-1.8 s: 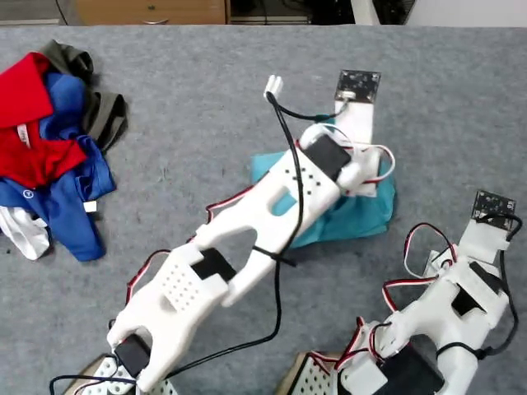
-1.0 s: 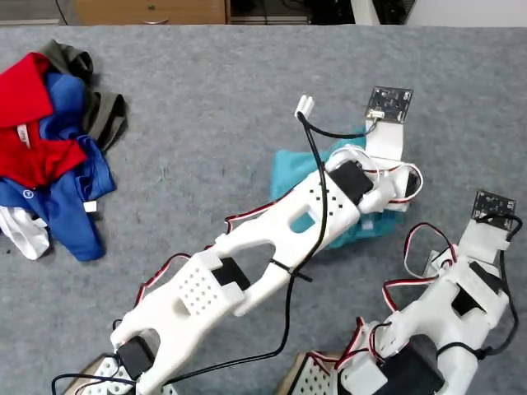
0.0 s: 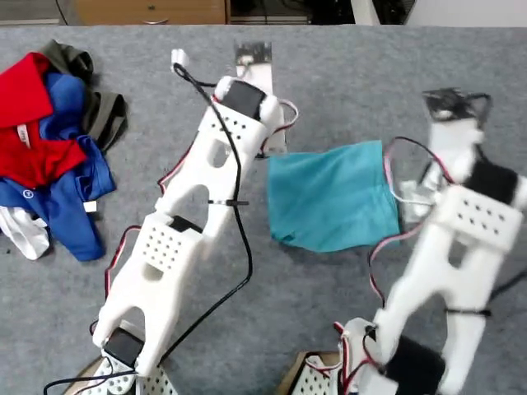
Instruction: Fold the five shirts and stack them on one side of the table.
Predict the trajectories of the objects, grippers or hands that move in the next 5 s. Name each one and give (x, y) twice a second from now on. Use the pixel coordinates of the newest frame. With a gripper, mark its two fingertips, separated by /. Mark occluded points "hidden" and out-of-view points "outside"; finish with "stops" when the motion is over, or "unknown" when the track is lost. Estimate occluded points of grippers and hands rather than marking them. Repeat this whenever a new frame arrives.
left gripper: (257, 158)/(275, 159) (268, 182)/(277, 180) (264, 173)/(276, 171) (263, 160)/(281, 161) (268, 182)/(286, 185) (270, 231)/(288, 232) (268, 221)/(288, 221) (282, 239)/(293, 240) (280, 226)/(292, 226) (274, 189)/(294, 188) (278, 179)/(297, 176)
right gripper: (425, 216)/(407, 216) (396, 230)/(380, 228) (403, 230)/(389, 227) (409, 197)/(392, 193) (403, 167)/(387, 162) (387, 170)/(373, 164) (380, 171)/(372, 167) (380, 171)/(372, 166) (393, 159)/(382, 155) (405, 153)/(389, 150) (408, 183)/(393, 181)

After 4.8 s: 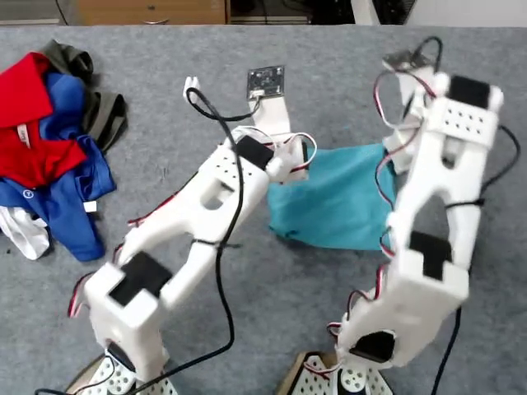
teal shirt: (335, 197) (336, 198) (337, 198) (336, 198) (336, 198) (336, 198) (336, 198) (335, 197) (334, 195) (368, 199) (428, 246)
left gripper: (278, 181)/(298, 178) (278, 176)/(294, 173) (278, 170)/(292, 168) (281, 172)/(298, 174) (241, 182)/(258, 185) (147, 205)/(166, 202) (107, 237)/(125, 231) stops
right gripper: (408, 168)/(392, 165) (409, 206)/(395, 203) (413, 232)/(399, 230) (425, 228)/(408, 227) (430, 242)/(414, 238) (413, 239)/(397, 228) (387, 231)/(369, 214) (379, 228)/(365, 212) (375, 223)/(368, 216) (413, 222)/(407, 216) (465, 273)/(461, 267)

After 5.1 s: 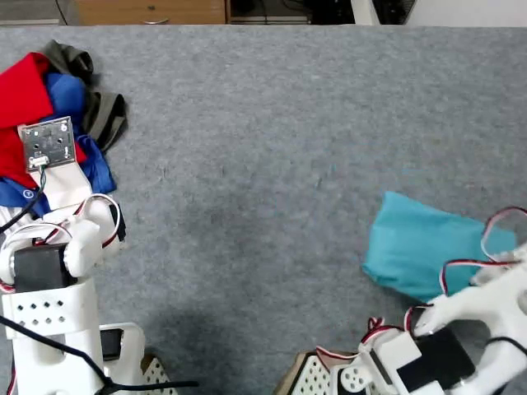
teal shirt: (441, 258) (451, 281) (454, 286) (454, 286) (454, 286) (454, 286) (454, 286) (448, 280) (446, 268) (439, 231) (431, 189)
left gripper: (107, 241)/(124, 235) (107, 240)/(124, 234) (107, 240)/(124, 234) (99, 240)/(116, 234) (97, 240)/(114, 234) (97, 240)/(114, 234) (97, 241)/(114, 234) (97, 240)/(114, 233) (97, 239)/(114, 233) (98, 235)/(115, 229) (99, 230)/(116, 224)
right gripper: (476, 286)/(472, 280) (486, 312)/(484, 300) (491, 305)/(486, 290) (455, 257)/(444, 244) (427, 232)/(413, 221) (407, 220)/(391, 210) (401, 231)/(388, 222) (398, 226)/(390, 220) (414, 203)/(407, 198) (420, 169)/(413, 165) (422, 133)/(415, 129)

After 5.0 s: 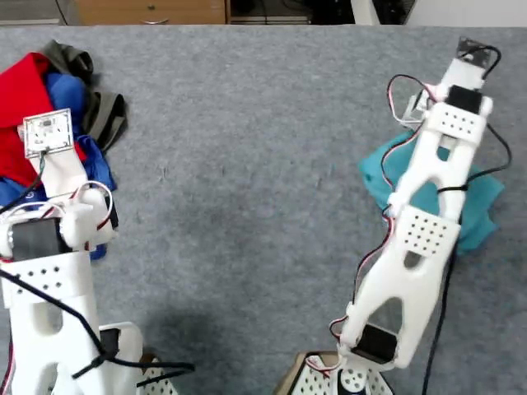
teal shirt: (431, 189) (426, 182) (421, 175) (417, 169) stops
red shirt: (25, 126) (25, 126) (25, 126) (25, 126) (24, 126) (24, 127) (26, 125) (81, 138) (100, 181) stops
left gripper: (99, 230)/(116, 224) (77, 225)/(93, 217) (55, 221)/(70, 210) (35, 214)/(49, 202) (24, 200)/(37, 188) (13, 185)/(25, 174) (10, 152)/(15, 147) (72, 81)/(80, 77) (177, 163)/(203, 154) (130, 153)/(156, 144) (63, 201)/(86, 188)
right gripper: (422, 133)/(415, 129) (417, 131)/(406, 125) (412, 128)/(398, 121) (405, 127)/(389, 119) (395, 135)/(377, 128) (384, 143)/(365, 137) (382, 165)/(362, 159) (379, 195)/(360, 193) (385, 217)/(366, 214) (387, 225)/(368, 223) (267, 207)/(252, 212)

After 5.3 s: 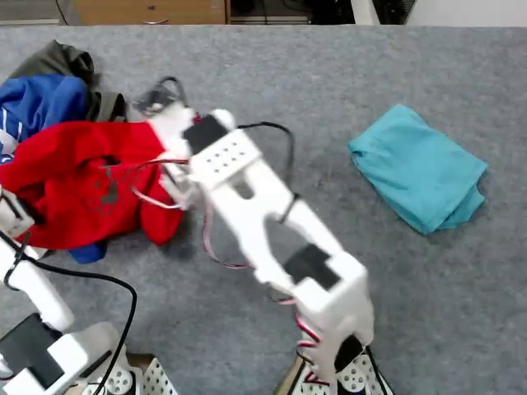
red shirt: (100, 181) (102, 182) (124, 181) (151, 180) (210, 193) (224, 197) (225, 198) (223, 199) (215, 205) (222, 217) (227, 220)
blue shirt: (50, 160) (50, 160) (50, 160) (50, 159) (50, 157) (39, 154) (24, 152) (13, 150) (17, 150) stops
dark olive shirt: (76, 95) (76, 95) (76, 95) (76, 95) (76, 95) (68, 100) (59, 105) (51, 109) stops
left gripper: (23, 230)/(44, 215) (28, 243)/(46, 232) (24, 241)/(41, 229) (18, 236)/(34, 222) (31, 201)/(49, 187) (24, 190)/(39, 177) (11, 187)/(21, 175) (0, 179)/(8, 168) (6, 161)/(18, 148) (52, 186)/(68, 176) (119, 241)/(137, 233)
right gripper: (195, 196)/(183, 206) (165, 197)/(152, 207) (195, 183)/(184, 190) (240, 164)/(232, 168) (301, 194)/(295, 197) (315, 206)/(308, 209) (315, 211)/(309, 213) (310, 220)/(303, 223) (291, 248)/(285, 252) (316, 268)/(306, 274) (344, 236)/(326, 242)

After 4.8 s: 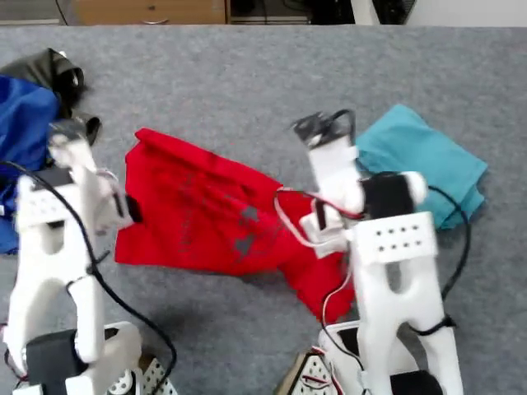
red shirt: (227, 218) (227, 222) (222, 232) (217, 241) (212, 249) (207, 258) stops
left gripper: (122, 225)/(139, 216) (114, 266)/(133, 258) (99, 282)/(107, 278) (87, 283)/(94, 278) (75, 283)/(81, 278) (63, 283)/(68, 278) (62, 283)/(67, 278) (62, 283)/(67, 278) (62, 283)/(67, 278) (61, 284)/(69, 273) (60, 286)/(72, 266)
right gripper: (343, 244)/(324, 250) (347, 222)/(329, 229) (338, 234)/(321, 237) (333, 240)/(318, 236) (327, 247)/(314, 235) (322, 253)/(310, 234) (315, 255)/(302, 234) (313, 258)/(300, 235) (310, 256)/(299, 235) (311, 234)/(300, 215) (312, 206)/(301, 191)

